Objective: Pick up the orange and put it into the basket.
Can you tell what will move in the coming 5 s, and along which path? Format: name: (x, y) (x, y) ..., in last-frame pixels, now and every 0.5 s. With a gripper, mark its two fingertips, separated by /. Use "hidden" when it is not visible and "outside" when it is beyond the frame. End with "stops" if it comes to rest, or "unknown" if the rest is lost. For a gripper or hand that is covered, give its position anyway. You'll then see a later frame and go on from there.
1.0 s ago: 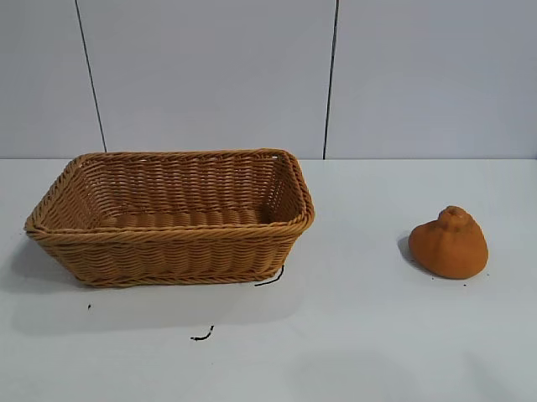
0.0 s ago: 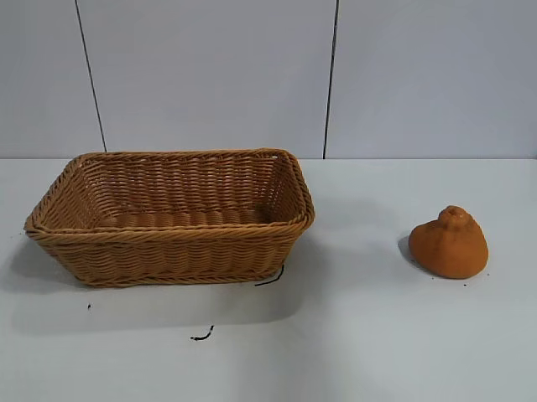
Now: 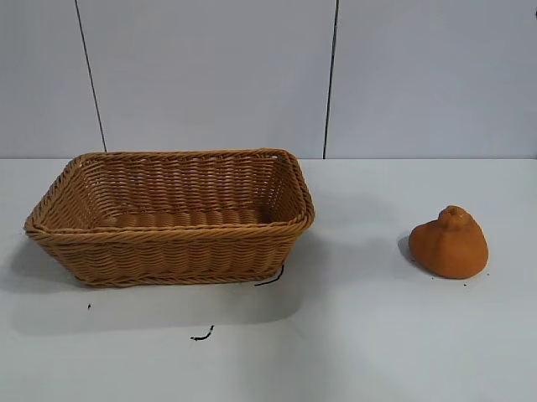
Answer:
orange with knobby top: (449, 244) (449, 244) (450, 243) (455, 184) (394, 90) (269, 105) (196, 183) (202, 221) stops
black robot gripper: outside (453, 138)/(535, 144) (440, 239)/(494, 231) (451, 193)/(483, 171) (389, 100)/(421, 78) (267, 117)/(296, 96) (182, 177)/(227, 157) (205, 179)/(280, 162) (287, 156)/(363, 144) (368, 132)/(445, 126) (417, 118)/(495, 116)

